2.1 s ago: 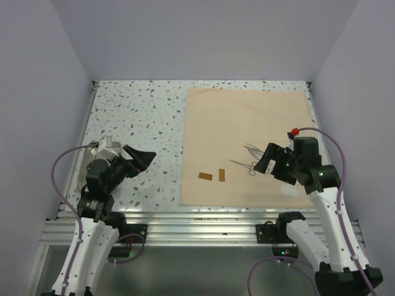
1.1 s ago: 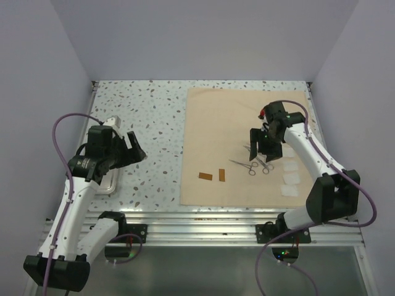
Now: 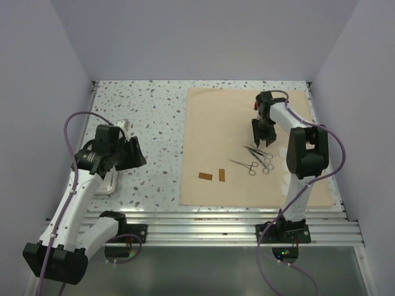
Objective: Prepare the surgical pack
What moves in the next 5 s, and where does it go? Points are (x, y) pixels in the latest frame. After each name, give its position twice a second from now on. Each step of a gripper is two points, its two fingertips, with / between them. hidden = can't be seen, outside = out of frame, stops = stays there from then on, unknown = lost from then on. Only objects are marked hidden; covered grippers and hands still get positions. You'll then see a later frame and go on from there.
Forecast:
thin steel tweezers: (255, 148) (255, 148) (255, 148) (257, 150) (255, 143) (211, 138) (197, 138) (194, 139) (180, 140) (131, 155) (112, 159)
robot's left gripper: (134, 164)/(146, 162) (135, 164)/(147, 162) (135, 164)/(147, 162) (136, 165)/(148, 162) (147, 161)/(161, 158) (185, 153)/(196, 151) (188, 147)/(198, 145) (193, 143)/(196, 142) (183, 143)/(183, 143) (123, 161)/(124, 161) (109, 160)/(109, 160)
robot's right gripper: (258, 146)/(266, 146) (256, 147)/(263, 146) (253, 147)/(258, 147) (253, 146)/(255, 146) (256, 137)/(256, 137) (209, 127)/(209, 127) (198, 132)/(198, 132) (196, 134)/(196, 134) (196, 132)/(206, 138) (222, 143)/(234, 147) (224, 147)/(236, 150)

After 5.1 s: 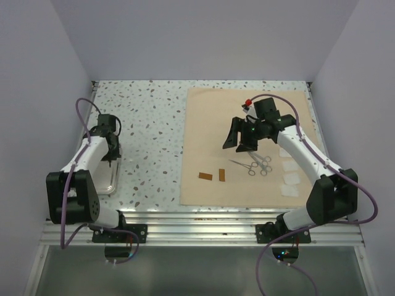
thin steel tweezers: (110, 159) (113, 169) (115, 171) (116, 171) (116, 171) (116, 171) (116, 171) hidden hidden hidden (116, 171)
slim steel ring-handled forceps: (246, 166) (246, 166) (246, 166) (246, 166) (246, 166) (247, 167) (241, 166) (226, 155) (213, 154) (200, 149) (131, 151)
robot's left gripper: (110, 160)/(110, 160) (115, 162)/(116, 162) (108, 164)/(117, 163) (144, 148)/(156, 147) (150, 155)/(162, 154) (150, 154)/(162, 153) (150, 153)/(162, 153) (181, 152)/(191, 153) (206, 151)/(215, 151) (207, 149)/(207, 149) (125, 148)/(125, 148)
robot's right gripper: (224, 147)/(236, 150) (225, 146)/(237, 149) (234, 140)/(247, 143) (246, 154)/(258, 153) (234, 162)/(244, 159) (238, 163)/(242, 161) (241, 162)/(241, 162) (226, 147)/(226, 147) (212, 145)/(212, 145) (207, 142)/(217, 144) (214, 145)/(227, 146)

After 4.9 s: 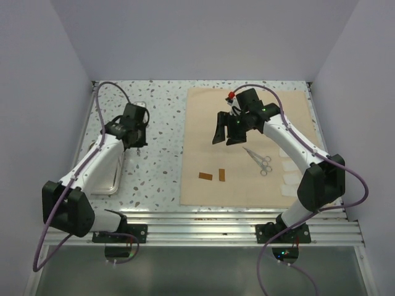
slim steel ring-handled forceps: (138, 148) (108, 161) (110, 168) (110, 169) (110, 169) (110, 169) (110, 169) (110, 169) (110, 169) hidden hidden
steel surgical scissors: (260, 163) (260, 163) (260, 163) (260, 163) (260, 163) (260, 163) (260, 163) (253, 167) (241, 164) (223, 153) (214, 151)
robot's left gripper: (141, 143)/(141, 143) (107, 160)/(107, 160) (107, 164)/(111, 165) (115, 145)/(126, 143) (145, 145)/(154, 144) (148, 146)/(157, 145) (148, 145)/(158, 144) (151, 145)/(161, 144) (183, 143)/(194, 144) (208, 144)/(217, 145) (218, 150)/(218, 150)
robot's right gripper: (213, 142)/(226, 144) (218, 150)/(231, 150) (228, 150)/(242, 152) (249, 154)/(264, 153) (252, 159)/(261, 158) (253, 158)/(257, 158) (252, 159)/(257, 159) (252, 160)/(254, 159) (242, 154)/(243, 154) (221, 142)/(223, 143) (217, 140)/(219, 140)

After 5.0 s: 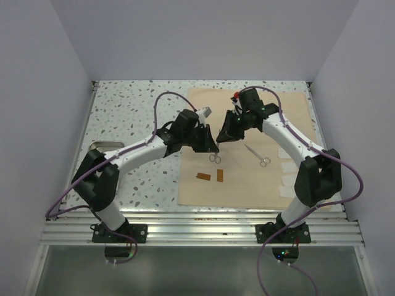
steel surgical scissors: (216, 151) (153, 147) (116, 161) (118, 165) (119, 165) (119, 165) (119, 165) hidden hidden hidden (119, 165)
steel surgical scissors: (259, 156) (259, 156) (259, 156) (259, 156) (259, 156) (255, 154) (252, 151) (235, 144) (210, 141) (188, 141) (126, 153)
robot's left gripper: (218, 150)/(218, 150) (154, 145)/(154, 145) (115, 157)/(115, 157) (105, 162)/(118, 163) (111, 153)/(129, 149) (132, 150)/(149, 146) (154, 143)/(171, 141) (191, 136)/(204, 137) (201, 140)/(212, 141) (192, 139)/(192, 139) (119, 155)/(119, 155)
robot's right gripper: (217, 140)/(219, 140) (226, 138)/(237, 139) (233, 144)/(244, 145) (244, 147)/(259, 148) (248, 153)/(259, 152) (253, 153)/(256, 153) (254, 151)/(256, 151) (231, 136)/(232, 136) (208, 134)/(210, 134) (207, 130)/(218, 132) (217, 141)/(228, 142)

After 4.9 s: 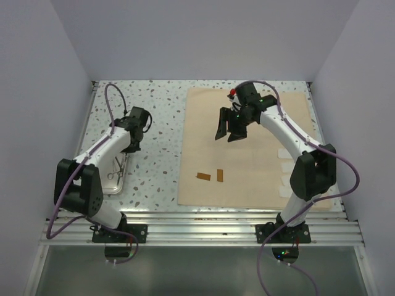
steel surgical scissors: (128, 152) (117, 158) (121, 159) (118, 162) (114, 166) (115, 170) stops
robot's left gripper: (126, 151)/(126, 151) (114, 158)/(114, 158) (123, 154)/(123, 154) (116, 159)/(116, 159) (107, 164)/(109, 164) (103, 169)/(118, 165) (139, 149)/(153, 145) (156, 156)/(168, 153) (158, 156)/(170, 154) stops
robot's right gripper: (216, 138)/(228, 140) (216, 144)/(227, 146) (216, 144)/(227, 146) (215, 144)/(227, 146) (215, 145)/(227, 146) (216, 149)/(228, 150) (216, 166)/(228, 166) (215, 171)/(226, 172) (216, 170)/(226, 171) (218, 171)/(225, 171) (237, 154)/(247, 157)

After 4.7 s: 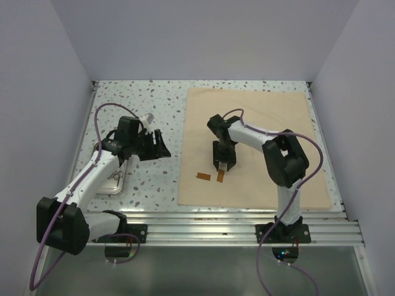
robot's right gripper: (218, 169)/(227, 170) (258, 151)/(268, 156) (291, 167)/(297, 174) (286, 190)/(291, 199) (291, 185)/(298, 194) (302, 147)/(310, 156) (290, 146)/(299, 152) (285, 153)/(295, 156) (286, 151)/(294, 153) stops

